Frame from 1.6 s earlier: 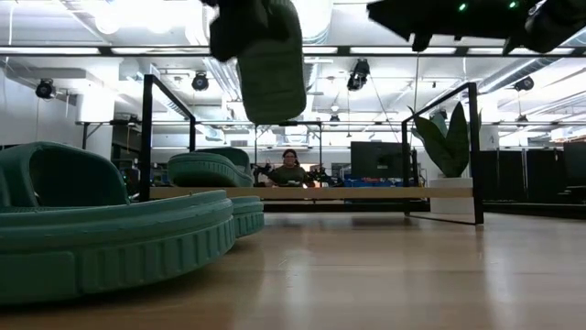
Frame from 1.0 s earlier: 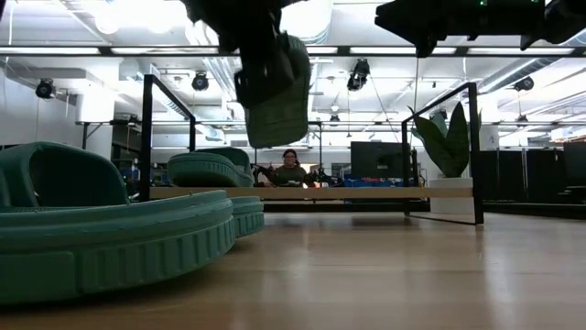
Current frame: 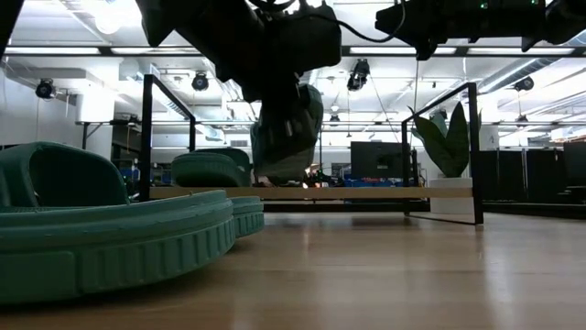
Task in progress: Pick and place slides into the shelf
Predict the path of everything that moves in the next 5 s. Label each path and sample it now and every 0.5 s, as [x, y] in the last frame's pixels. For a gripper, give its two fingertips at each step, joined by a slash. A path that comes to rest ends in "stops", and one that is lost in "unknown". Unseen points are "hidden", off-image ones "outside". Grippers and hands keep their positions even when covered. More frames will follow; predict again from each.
green slide sandal: [287, 136] [286, 146] [286, 157] [284, 165] stops
robot's left gripper: [300, 106]/[301, 110] [294, 124]/[295, 129] [301, 134]/[303, 149] [305, 134]/[306, 148] [287, 107]/[281, 111] [267, 44]/[268, 45] outside outside outside outside outside
robot's right gripper: [374, 19]/[374, 26] [374, 20]/[374, 26] [374, 24]/[374, 30] [374, 30]/[374, 36] [375, 36]/[374, 42] [390, 41]/[385, 45] [401, 15]/[395, 19] [384, 20]/[383, 21] [339, 49]/[339, 42] [302, 90]/[301, 76] [288, 131]/[289, 117]

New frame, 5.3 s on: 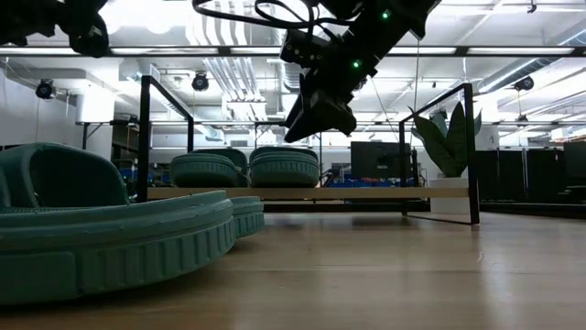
green slide sandal: [284, 168] [284, 168] [287, 168] [287, 164] [284, 163] [279, 164] [275, 164] [273, 166] stops
robot's right gripper: [288, 139]/[287, 127] [293, 154]/[292, 140] [291, 152]/[290, 147] [286, 144]/[286, 144] [284, 135]/[284, 135] [283, 133]/[283, 133] [288, 142]/[288, 142] [286, 141]/[286, 141] [280, 143]/[283, 141] [263, 122]/[273, 117] [224, 130]/[227, 117]

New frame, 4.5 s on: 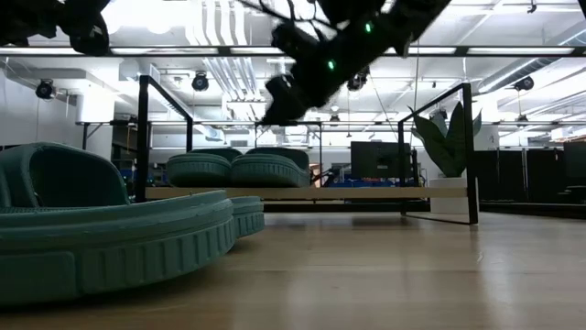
green slide sandal: [206, 169] [206, 169] [206, 169] [206, 169] [206, 169] [206, 169] [201, 167] [200, 165] [197, 165] [193, 165] [189, 166]
robot's right gripper: [263, 122]/[273, 117] [224, 130]/[227, 117] [228, 140]/[231, 127] [223, 150]/[226, 137] [228, 154]/[230, 145] [228, 155]/[230, 149] [223, 151]/[223, 151] [218, 141]/[218, 140] [219, 138]/[219, 138] [215, 138]/[216, 138] [213, 150]/[215, 148]

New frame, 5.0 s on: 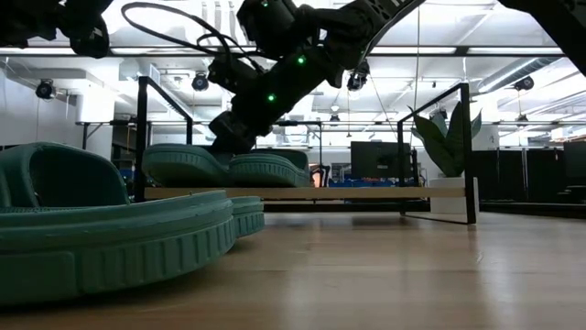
green slide sandal: [269, 169] [269, 169] [269, 169] [269, 169] [269, 169] [269, 168] [266, 167] [262, 167] [259, 166] stops
robot's right gripper: [213, 150]/[215, 148] [205, 150]/[215, 141] [213, 131]/[222, 120] [257, 150]/[260, 134] [271, 159]/[273, 146] [274, 160]/[275, 158] [270, 156]/[271, 156] [265, 154]/[265, 153] [261, 156]/[261, 156] [257, 159]/[261, 150] [250, 116]/[255, 107]

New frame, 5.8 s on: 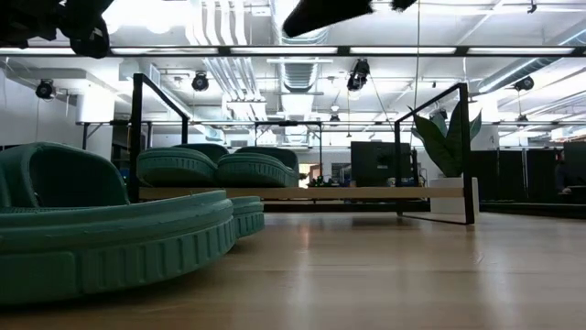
robot's left gripper: [115, 1]/outside [116, 1]/outside [116, 2]/outside outside outside [172, 34]/[142, 37] [115, 91]/[79, 97] [67, 137]/[18, 146] [25, 175]/outside [53, 163]/outside [54, 179]/outside
robot's right gripper: [290, 28]/[290, 26] outside outside outside outside [329, 1]/outside stops

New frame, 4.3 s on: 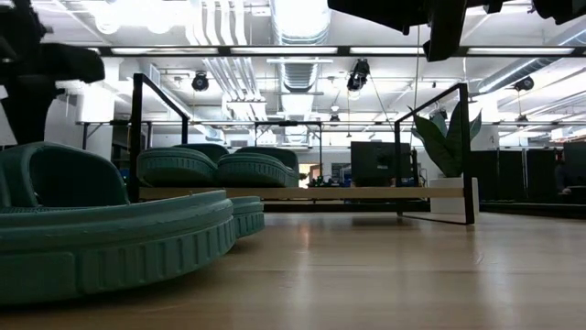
green slide sandal: [114, 199] [117, 200] [121, 200] [128, 202] [139, 204] [144, 204] [146, 159] [176, 101] [211, 60] [246, 27] [261, 9]
robot's left gripper: [35, 171]/outside [60, 170]/[6, 189] [66, 173]/[17, 197] [84, 171]/[48, 192] [84, 170]/[56, 186] [75, 175]/[69, 179] [98, 120]/[98, 120] [140, 61]/[140, 61] [175, 47]/[175, 47] [208, 11]/[208, 11] [215, 1]/[215, 1]
robot's right gripper: [330, 2]/outside [330, 2]/outside [330, 2]/outside [330, 3]/outside [330, 3]/outside [330, 3]/outside [332, 9]/[332, 6] outside [367, 5]/outside [368, 11]/outside [365, 18]/outside

